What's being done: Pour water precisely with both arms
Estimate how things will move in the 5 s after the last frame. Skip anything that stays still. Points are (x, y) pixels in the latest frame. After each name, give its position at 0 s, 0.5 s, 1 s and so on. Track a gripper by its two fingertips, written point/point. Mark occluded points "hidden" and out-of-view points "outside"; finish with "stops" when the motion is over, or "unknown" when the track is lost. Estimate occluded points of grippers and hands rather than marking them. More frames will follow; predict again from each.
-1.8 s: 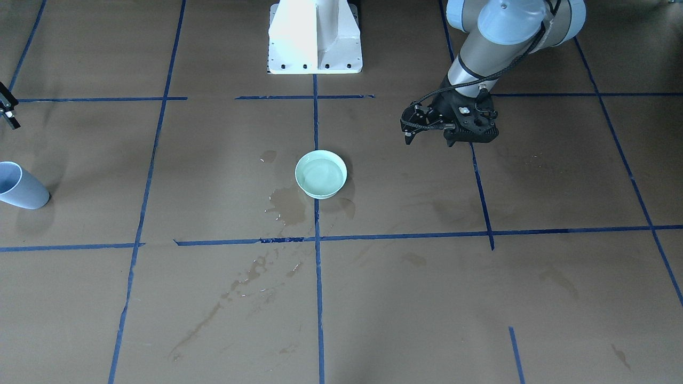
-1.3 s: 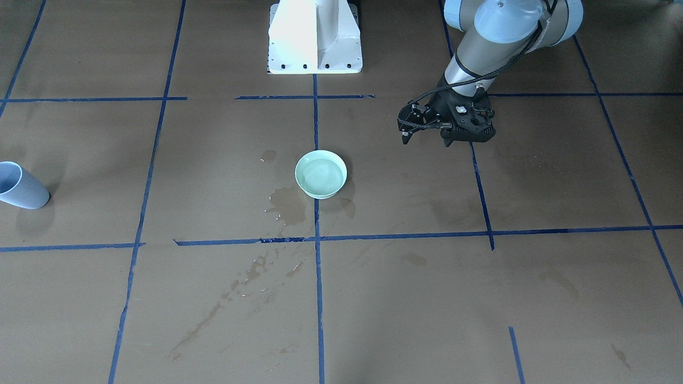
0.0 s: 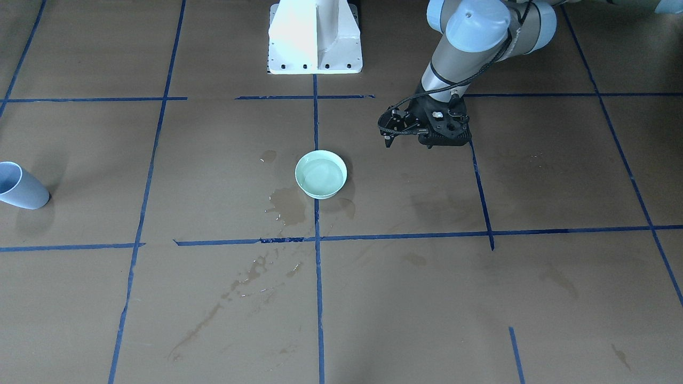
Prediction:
pale green bowl: (321, 174) (321, 174) (321, 174) (321, 174) (321, 174) (319, 175) (317, 176) (332, 177) (389, 179) (445, 180) (524, 169)
robot's left gripper: (425, 146)/(387, 144) (414, 148)/(377, 148) (399, 155)/(362, 156) (378, 167)/(342, 169) (359, 168)/(326, 172) (346, 174)/(330, 177) (340, 175)/(336, 176) (337, 174)/(336, 174) (375, 171)/(374, 171) (466, 183)/(465, 183) (561, 178)/(560, 178)

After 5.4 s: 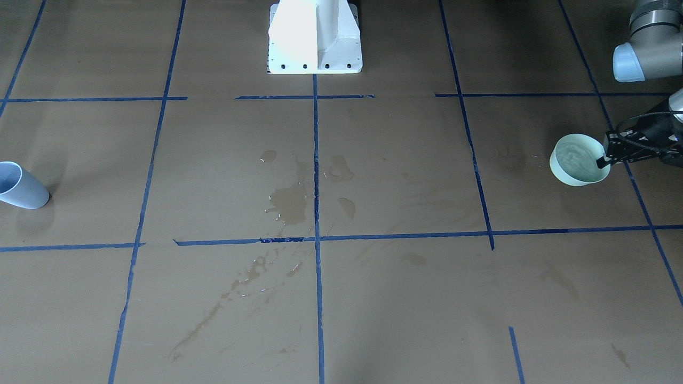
pale green bowl: (579, 160) (585, 164) (581, 166) (571, 167) (561, 166) (554, 165) stops
robot's left gripper: (597, 167)/(596, 167) (604, 169)/(603, 168) (603, 173)/(602, 173) (588, 173)/(587, 173) (575, 171)/(574, 170) (576, 171)/(567, 169) (595, 173)/(565, 164) (647, 176)/(612, 165) outside/(675, 154) outside outside

